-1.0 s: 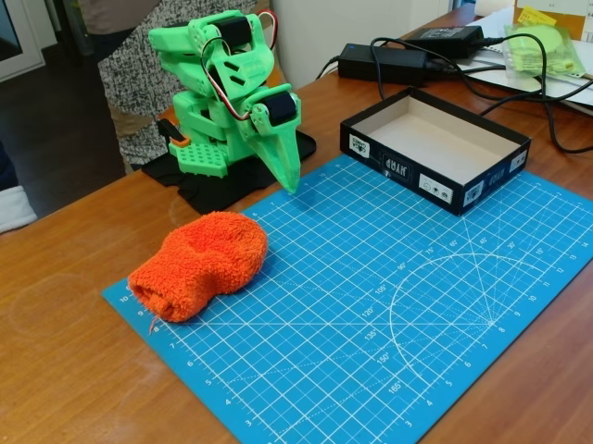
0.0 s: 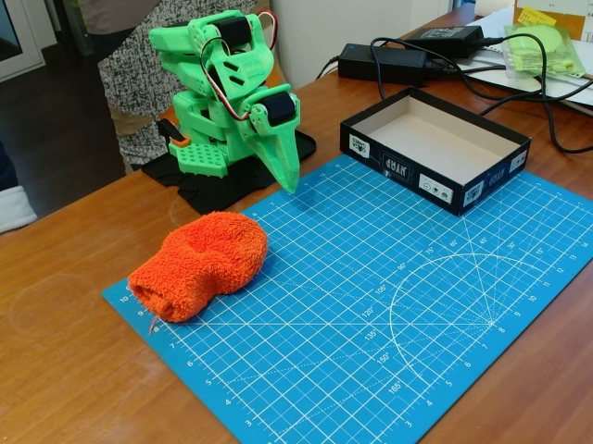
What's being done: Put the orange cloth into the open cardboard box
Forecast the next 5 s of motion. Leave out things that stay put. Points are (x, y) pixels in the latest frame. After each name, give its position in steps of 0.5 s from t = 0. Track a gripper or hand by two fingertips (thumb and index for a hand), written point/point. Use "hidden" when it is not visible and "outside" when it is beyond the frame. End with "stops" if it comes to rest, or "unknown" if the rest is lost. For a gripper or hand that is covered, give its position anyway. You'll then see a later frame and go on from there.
orange cloth: (199, 265) (199, 265) (199, 265) (199, 265) (191, 276) (265, 227) (360, 164) (455, 100) (459, 129) (453, 144) (444, 145)
human hand: outside outside outside outside outside outside outside (20, 272)/(33, 259) (61, 321)/(58, 303) (98, 308)/(61, 279) outside
gripper: (294, 191)/(294, 191) (293, 192)/(293, 192) (262, 179)/(277, 174) (200, 209)/(219, 225) (176, 258)/(186, 291) (209, 240)/(210, 241) (374, 133)/(376, 133) (442, 99)/(444, 99) (442, 136)/(444, 136) (437, 142)/(484, 144) (443, 78)/(498, 70)

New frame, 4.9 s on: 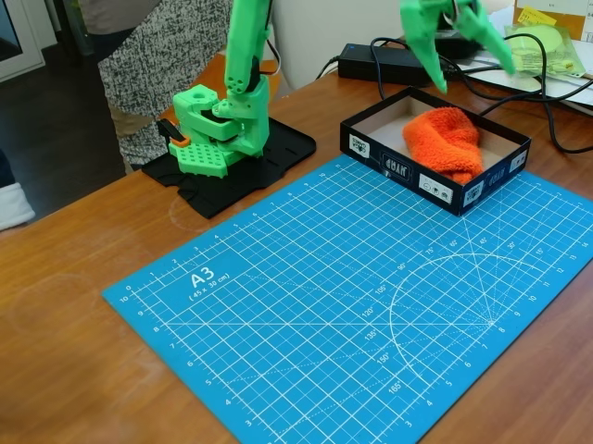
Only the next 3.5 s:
gripper: (446, 94)/(499, 91) (356, 123)/(392, 105) (315, 182)/(333, 176) (303, 187)/(303, 187) stops

